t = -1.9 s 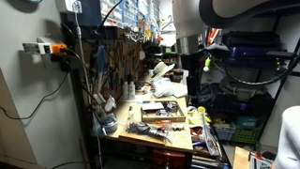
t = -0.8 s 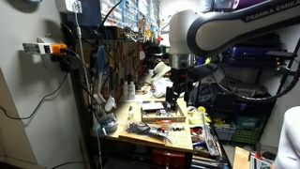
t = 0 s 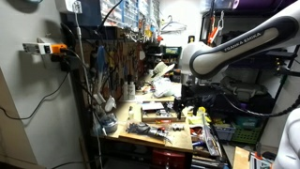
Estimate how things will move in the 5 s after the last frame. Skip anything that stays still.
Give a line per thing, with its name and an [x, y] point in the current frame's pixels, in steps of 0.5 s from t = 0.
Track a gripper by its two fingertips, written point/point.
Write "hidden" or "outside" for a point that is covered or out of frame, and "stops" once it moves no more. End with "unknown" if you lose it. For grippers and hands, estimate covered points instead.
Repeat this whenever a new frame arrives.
gripper: [194, 115]/[180, 118] [194, 116]/[180, 119] [193, 121]/[179, 123] [189, 124]/[176, 124] [189, 124]/[175, 124] [186, 124]/[173, 123] [187, 125]/[174, 125] [186, 126]/[173, 126] [183, 125]/[174, 125] stops

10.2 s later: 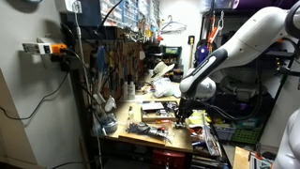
gripper: [181, 123]/[178, 123] [181, 123]/[177, 123] [178, 124]/[175, 123] [179, 124]/[175, 123] [182, 122]/[173, 122] [182, 122]/[173, 122] [187, 123]/[175, 122] [189, 124]/[176, 122] [188, 125]/[176, 123] [187, 124]/[175, 122] [186, 125]/[174, 123]

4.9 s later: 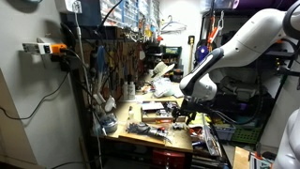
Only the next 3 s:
gripper: [186, 125]/[174, 123] [184, 125]/[174, 123] [181, 124]/[174, 123] [183, 123]/[172, 121] [184, 116]/[174, 116] [192, 100]/[183, 104] [201, 91]/[193, 95]

